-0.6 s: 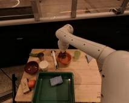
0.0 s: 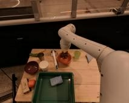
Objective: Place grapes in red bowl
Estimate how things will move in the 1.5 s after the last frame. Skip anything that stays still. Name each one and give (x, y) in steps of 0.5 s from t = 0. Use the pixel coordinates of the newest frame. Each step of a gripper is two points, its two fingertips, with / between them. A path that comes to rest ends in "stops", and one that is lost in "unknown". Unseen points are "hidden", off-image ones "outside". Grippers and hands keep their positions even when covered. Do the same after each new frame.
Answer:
dark purple grapes: (64, 56) (64, 55) (65, 60) (64, 60)
robot gripper: (64, 53)/(65, 54) (65, 52)/(65, 54) (68, 55)/(63, 51) (69, 56)/(62, 51)

